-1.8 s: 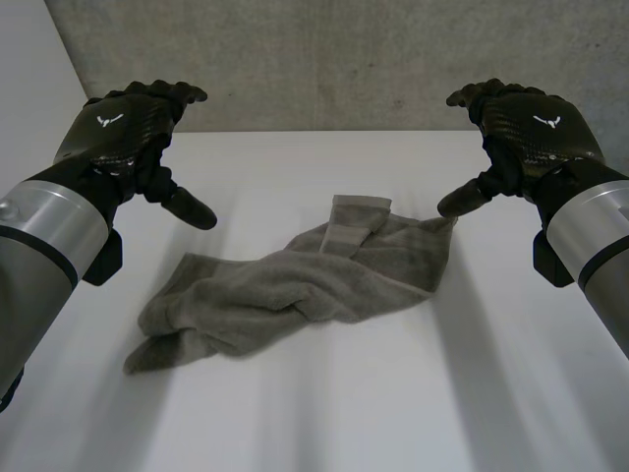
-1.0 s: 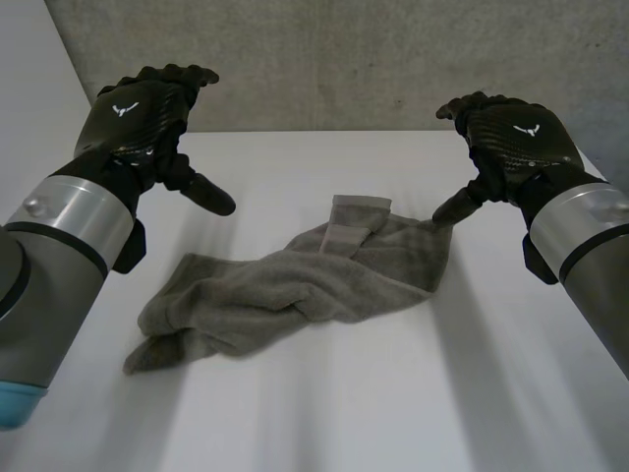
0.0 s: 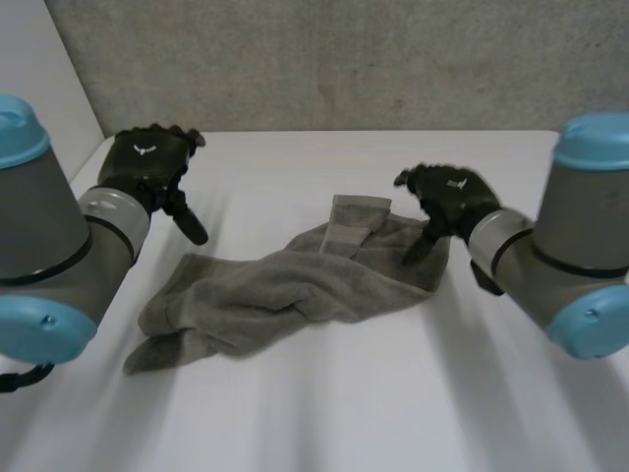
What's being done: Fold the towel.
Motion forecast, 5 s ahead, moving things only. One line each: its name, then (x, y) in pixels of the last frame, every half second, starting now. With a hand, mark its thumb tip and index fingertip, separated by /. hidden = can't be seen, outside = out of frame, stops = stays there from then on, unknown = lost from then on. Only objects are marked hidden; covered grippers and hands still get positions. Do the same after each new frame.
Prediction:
gray towel: (291, 285) (291, 285) (275, 271) (314, 15) (303, 252) (300, 285) (300, 285) (300, 285) (295, 299) stops
left robot hand: (202, 240)/(203, 143) (232, 300)/(241, 264) (222, 239)/(229, 205) (177, 24)/(185, 8) (193, 316)/(208, 289) (184, 307)/(207, 198) (228, 312)/(246, 257) (229, 312)/(243, 271) (207, 306)/(223, 273) (201, 321)/(220, 285) (195, 335)/(216, 298)
right robot hand: (406, 262)/(396, 183) (372, 298)/(374, 261) (407, 236)/(393, 202) (399, 47)/(391, 15) (401, 281)/(372, 245) (417, 362)/(372, 293) (411, 363)/(376, 290) (429, 356)/(396, 285) (438, 340)/(409, 269) stops

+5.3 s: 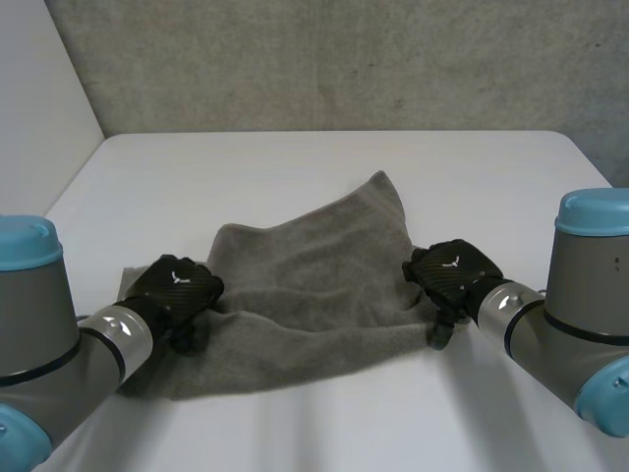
gray towel: (297, 305) (286, 296) (269, 278) (269, 235) (282, 144) (295, 53) (296, 144) (297, 206) (298, 216) (303, 255) (303, 255)
left robot hand: (192, 344)/(214, 305) (171, 304)/(187, 271) (148, 249)/(156, 216) (138, 236)/(143, 204) outside outside (119, 144)/(113, 122) (126, 209)/(120, 190) (107, 211)/(100, 192) (85, 238)/(78, 217) (139, 234)/(143, 201)
right robot hand: (437, 344)/(407, 273) (452, 332)/(421, 263) (463, 316)/(436, 256) (450, 325)/(426, 276) outside outside (425, 167)/(403, 134) (433, 246)/(408, 207) (479, 242)/(452, 199) (532, 257)/(488, 214) (459, 212)/(432, 179)

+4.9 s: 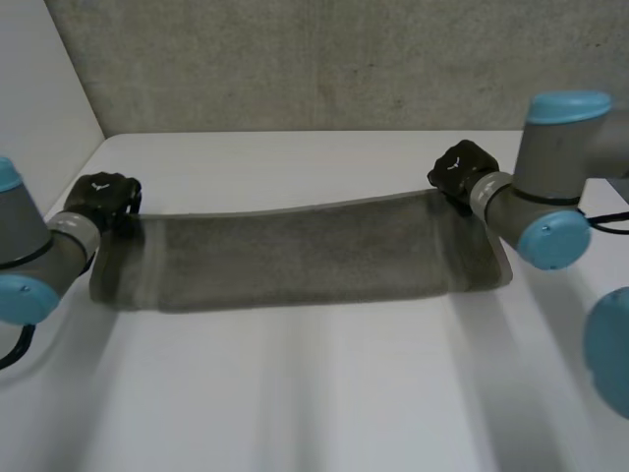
gray towel: (303, 255) (305, 258) (305, 258) (381, 260) (332, 264) (334, 264) (337, 264) (339, 264) (308, 274) (297, 280) (298, 282)
left robot hand: (132, 232)/(135, 209) (169, 244)/(176, 168) (141, 263)/(144, 175) (142, 261)/(143, 170) (143, 264)/(143, 174) (175, 263)/(177, 170) (206, 262)/(212, 167) (238, 261)/(247, 163) (229, 233)/(235, 132) (249, 253)/(249, 164) (260, 301)/(262, 223)
right robot hand: (460, 209)/(433, 182) (454, 223)/(425, 167) (476, 290)/(452, 234) (576, 205)/(567, 172) (294, 275)/(262, 234) (337, 271)/(309, 229) (381, 267)/(355, 224) (425, 264)/(402, 218) (325, 298)/(292, 249) (314, 300)/(288, 234) (335, 308)/(319, 238)

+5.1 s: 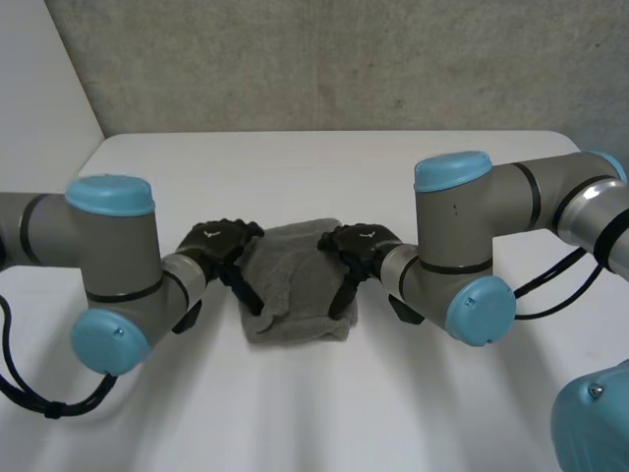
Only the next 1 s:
left robot hand: (258, 310)/(262, 233) (203, 173)/(197, 47) (172, 182)/(159, 57)
right robot hand: (335, 314)/(320, 245) (417, 177)/(414, 79) (459, 171)/(465, 63)

